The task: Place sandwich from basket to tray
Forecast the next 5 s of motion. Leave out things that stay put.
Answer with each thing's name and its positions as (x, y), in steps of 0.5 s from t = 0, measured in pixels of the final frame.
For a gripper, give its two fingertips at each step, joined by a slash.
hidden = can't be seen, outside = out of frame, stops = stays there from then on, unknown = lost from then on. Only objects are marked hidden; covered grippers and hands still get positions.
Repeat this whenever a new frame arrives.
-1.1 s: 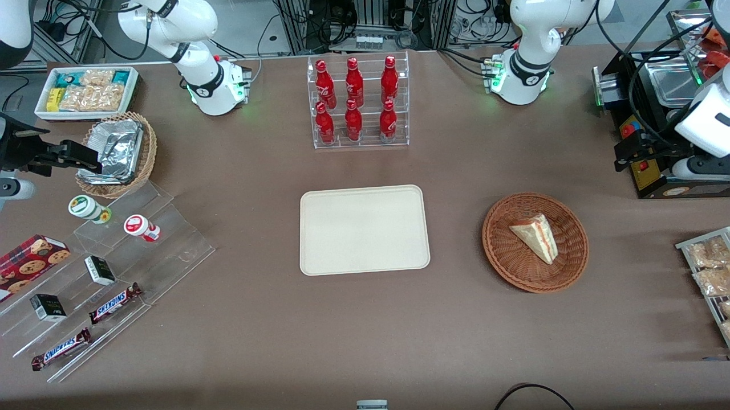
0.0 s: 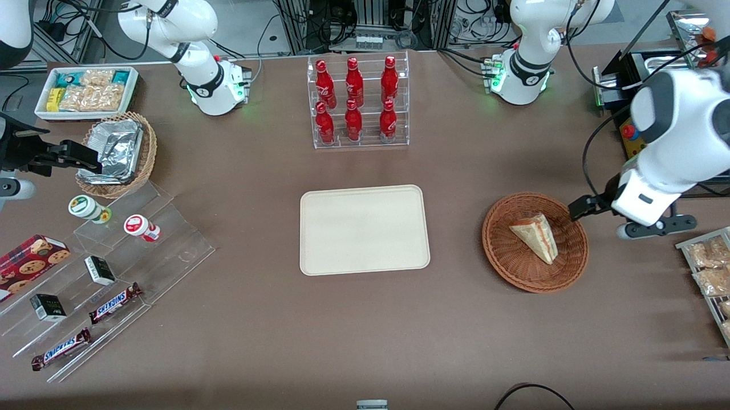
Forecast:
wrapped triangular sandwich: (537, 237) (537, 237) (537, 237) (537, 237) (537, 237) (538, 231) (527, 225) (473, 221) (424, 218) (386, 221) (368, 224)
gripper: (574, 217)/(611, 211) (554, 229)/(580, 212) (542, 231)/(566, 213) (528, 237)/(551, 220) (527, 234)/(546, 220) (534, 228)/(540, 223) (535, 211)/(540, 208) (472, 199)/(477, 198) (412, 194)/(417, 194) (383, 202)/(388, 202) (368, 209)/(373, 210)

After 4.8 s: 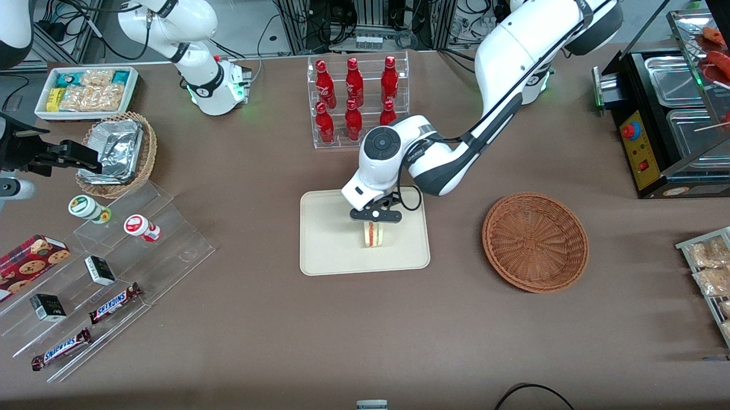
gripper: (372, 208)/(377, 208) (361, 209)/(365, 209) (357, 213)/(369, 213) (345, 217)/(376, 215) (368, 223)/(401, 211) (433, 217)/(468, 198) (492, 205)/(530, 189) (556, 188)/(599, 178) (604, 165)/(650, 160) (612, 169)/(659, 165) (620, 157)/(668, 155)

